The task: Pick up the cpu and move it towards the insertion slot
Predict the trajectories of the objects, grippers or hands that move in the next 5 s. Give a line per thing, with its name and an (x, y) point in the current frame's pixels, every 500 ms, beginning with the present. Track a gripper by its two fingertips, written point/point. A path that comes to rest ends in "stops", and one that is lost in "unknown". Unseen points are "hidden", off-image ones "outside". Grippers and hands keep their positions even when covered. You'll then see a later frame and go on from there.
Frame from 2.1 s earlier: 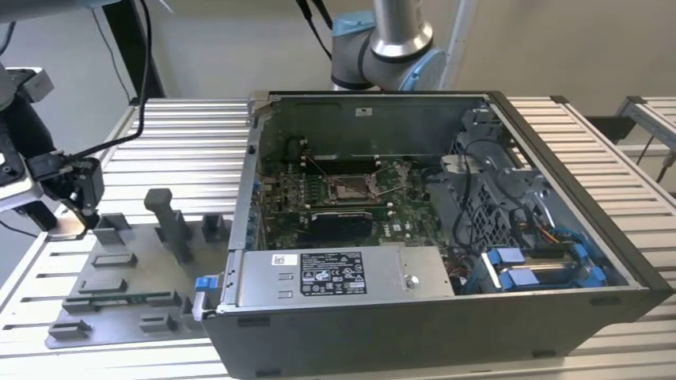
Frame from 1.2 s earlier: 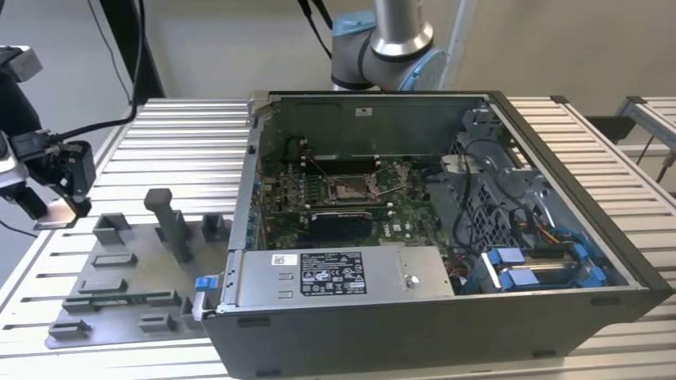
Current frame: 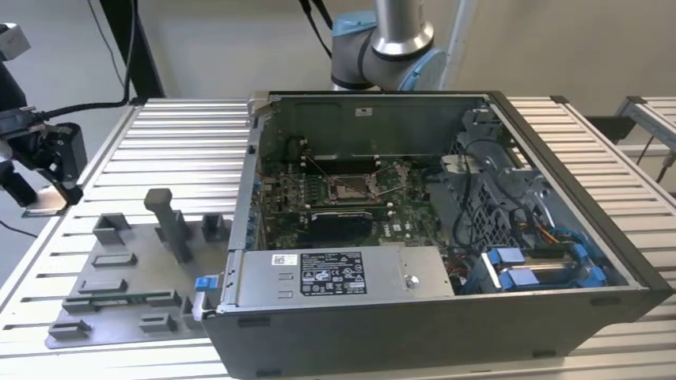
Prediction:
silver square CPU: (44, 204) (41, 198) (36, 192) (32, 186) (22, 175) (15, 165) (8, 156) (1, 146) (0, 144) (1, 141) (6, 139)
black two-finger gripper: (26, 203)/(71, 201) (22, 197)/(67, 195) (17, 191)/(63, 190) (12, 185)/(59, 184) (2, 174)/(52, 173) (1, 164)/(45, 163) (0, 155)/(38, 154) (0, 145)/(32, 145) (0, 143)/(31, 143) (0, 140)/(32, 140) (0, 137)/(38, 137)

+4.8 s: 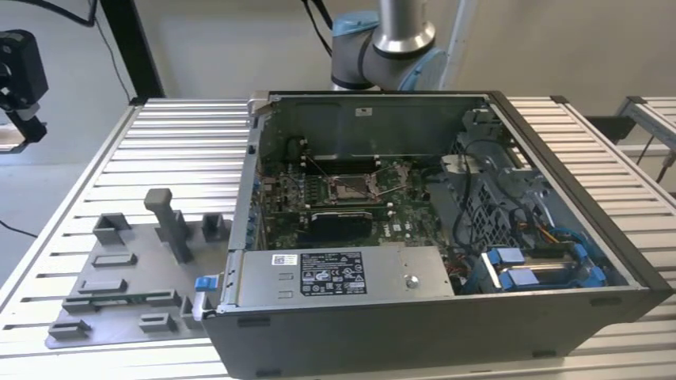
silver square CPU: (2, 139) (11, 137) (21, 135) (31, 133) (42, 130) (52, 128) (64, 126) (79, 122) (93, 119) (107, 117) (122, 114)
black two-finger gripper: (0, 138)/(34, 138) (0, 136)/(43, 136) (4, 133)/(53, 134) (13, 131)/(63, 132) (22, 129)/(73, 129) (31, 127)/(83, 127) (42, 125)/(95, 123) (57, 121)/(109, 121) (71, 118)/(123, 118) (85, 116)/(136, 116) (99, 113)/(151, 113)

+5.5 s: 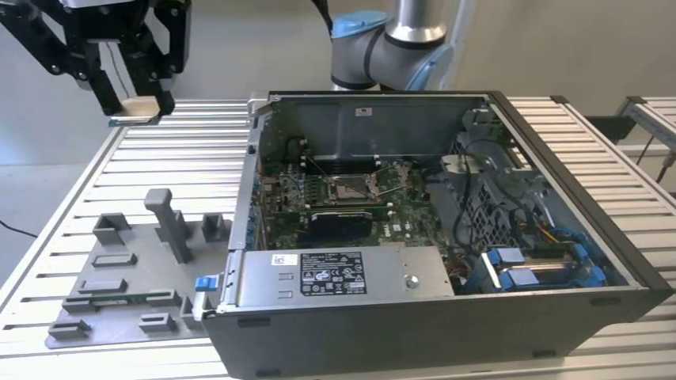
silver square CPU: (136, 111) (155, 108) (174, 106) (194, 103) (217, 100) (240, 98) (260, 98) (281, 103) (302, 110) (323, 116) (340, 123)
black two-finger gripper: (114, 111)/(165, 111) (132, 108)/(183, 108) (151, 106)/(201, 106) (170, 104)/(221, 104) (192, 101)/(244, 101) (214, 99)/(267, 99) (235, 99)/(287, 99) (256, 105)/(307, 105) (278, 112)/(327, 112) (300, 120)/(348, 120) (318, 127)/(364, 127)

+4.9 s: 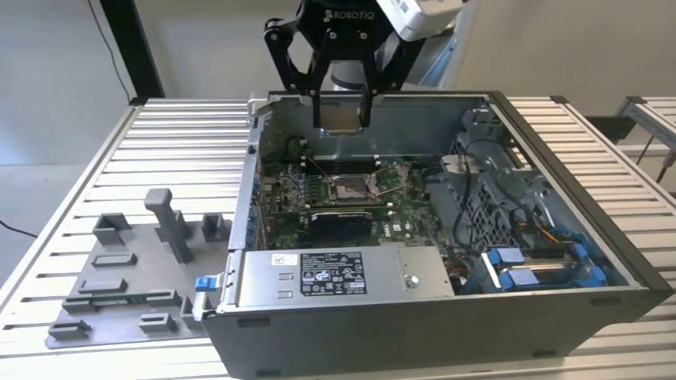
silver square CPU: (340, 121) (340, 130) (343, 137) (352, 142) (368, 147) (389, 152) (400, 157) (406, 160) (403, 162) (399, 163) (390, 160)
black two-finger gripper: (318, 126)/(364, 126) (317, 134)/(363, 133) (321, 141)/(366, 140) (330, 146)/(374, 145) (347, 151)/(389, 150) (369, 157)/(410, 155) (380, 161)/(420, 159) (386, 164)/(425, 162) (384, 166)/(422, 164) (381, 167)/(417, 165) (373, 164)/(408, 162)

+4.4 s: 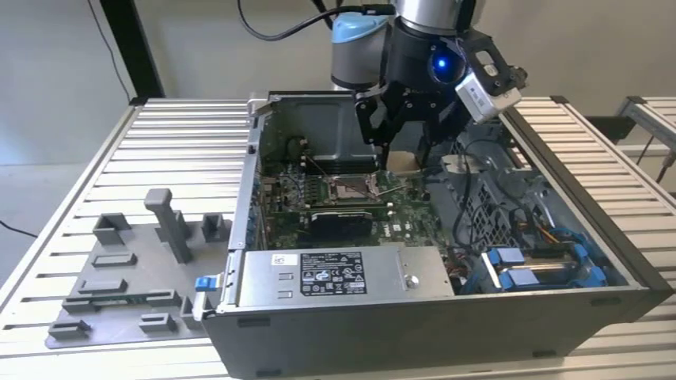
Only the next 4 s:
silver square CPU: (400, 164) (392, 161) (383, 158) (374, 155) (365, 152) (362, 148) (360, 145) stops
black two-finger gripper: (382, 168)/(419, 166) (374, 165)/(410, 163) (366, 161)/(401, 160) (358, 158)/(392, 157) (350, 155)/(382, 154) (347, 151)/(378, 150) (344, 148)/(375, 147) stops

